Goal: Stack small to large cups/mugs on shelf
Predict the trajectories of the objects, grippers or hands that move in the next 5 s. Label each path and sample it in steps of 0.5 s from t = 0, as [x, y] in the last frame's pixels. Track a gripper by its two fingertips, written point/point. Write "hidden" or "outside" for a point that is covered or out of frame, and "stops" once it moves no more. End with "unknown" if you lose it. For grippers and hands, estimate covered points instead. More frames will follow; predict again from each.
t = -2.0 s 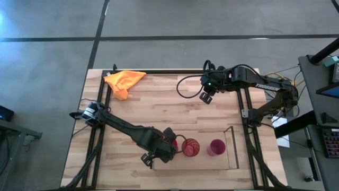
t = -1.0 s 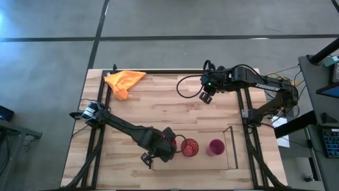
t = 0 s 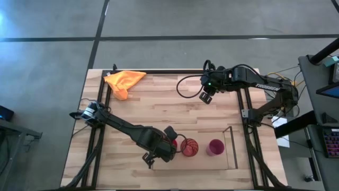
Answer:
robot's left gripper: [168, 149]/[166, 151] [169, 153]/[169, 153] [169, 151]/[169, 151] [168, 154]/[168, 154] [169, 146]/[169, 146] [176, 120]/[176, 120] [157, 95]/[157, 95] [135, 84]/[135, 84] [122, 81]/[122, 81] [121, 85]/[121, 85] [120, 93]/[120, 93]
robot's right gripper: [204, 87]/[206, 84] [204, 87]/[206, 84] [204, 87]/[206, 84] [204, 87]/[206, 84] [204, 87]/[206, 84] [206, 88]/[208, 85] [218, 90]/[219, 87] [228, 87]/[229, 84] [230, 87]/[231, 85] [233, 96]/[233, 94] [236, 104]/[235, 102]

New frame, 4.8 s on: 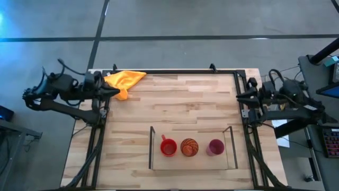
robot's left gripper: [120, 90]/[120, 90] [120, 104]/[120, 104] [120, 108]/[120, 108] [120, 111]/[120, 111] [123, 113]/[123, 113] [126, 116]/[126, 116] [128, 117]/[128, 117] [131, 119]/[131, 119] stops
robot's right gripper: [236, 99]/[235, 96] [239, 105]/[238, 102] [237, 106]/[236, 104] [235, 106]/[234, 103] [230, 108]/[228, 105] [223, 111]/[222, 109] [220, 113]/[219, 112] [217, 116]/[216, 114] stops

